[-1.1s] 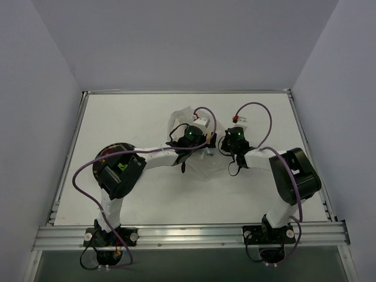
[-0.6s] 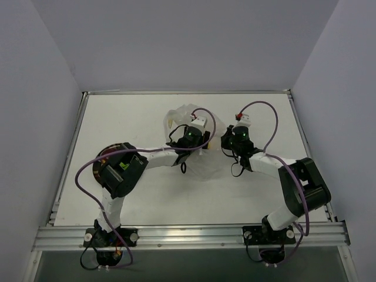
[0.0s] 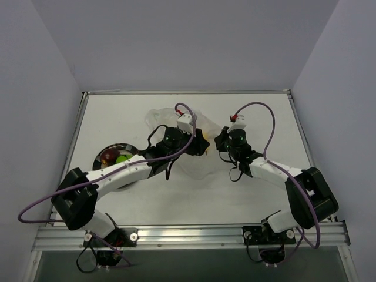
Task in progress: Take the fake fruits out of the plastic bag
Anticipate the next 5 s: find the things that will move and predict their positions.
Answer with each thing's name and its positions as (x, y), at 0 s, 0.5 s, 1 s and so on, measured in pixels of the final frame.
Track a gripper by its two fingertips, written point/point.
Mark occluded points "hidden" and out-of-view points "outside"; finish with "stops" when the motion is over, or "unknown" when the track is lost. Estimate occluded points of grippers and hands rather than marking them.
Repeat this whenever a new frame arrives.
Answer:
yellow fake pear: (204, 142) (202, 143) (203, 142) (204, 140) (202, 137) (200, 135) (193, 130) (184, 125) (182, 139) (147, 157) (108, 160)
translucent plastic bag with lemon prints: (188, 143) (187, 143) (187, 142) (191, 138) (192, 136) (191, 140) (190, 149) (189, 161) (190, 151) (197, 142) (197, 145)
robot's left gripper: (202, 140)/(210, 143) (186, 133)/(193, 135) (185, 146)/(195, 149) (195, 137)/(211, 143) (200, 133)/(210, 136) (193, 136)/(205, 139) (192, 139)/(203, 141) (179, 124)/(191, 124) (182, 140)/(190, 142) (141, 153)/(153, 153) (109, 169)/(122, 161)
robot's right gripper: (216, 138)/(216, 138) (217, 140)/(217, 140) (219, 132)/(219, 132) (216, 133)/(216, 133) (215, 133)/(215, 133) (218, 132)/(218, 132) (213, 140)/(213, 140) (214, 146)/(214, 146) (218, 119)/(218, 119) (223, 105)/(223, 105) (221, 113)/(221, 113)

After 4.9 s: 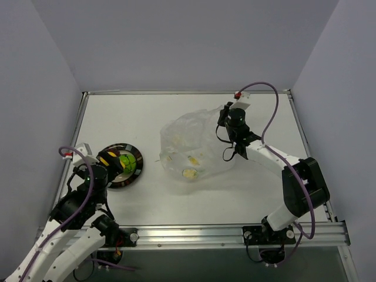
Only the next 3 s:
yellow fake pear: (108, 160) hidden (117, 175) stops
robot's left gripper: (106, 165)/(119, 158) (106, 179)/(117, 170) (107, 177)/(118, 167) (105, 176)/(119, 163) (101, 161)/(116, 149) (116, 144)/(132, 144) (118, 155)/(136, 160)
robot's right gripper: (221, 110)/(221, 110) (225, 111)/(225, 111) (224, 112)/(224, 112) (223, 113)/(223, 113) (218, 115)/(236, 120) (251, 107)/(269, 116) (258, 133)/(275, 141)

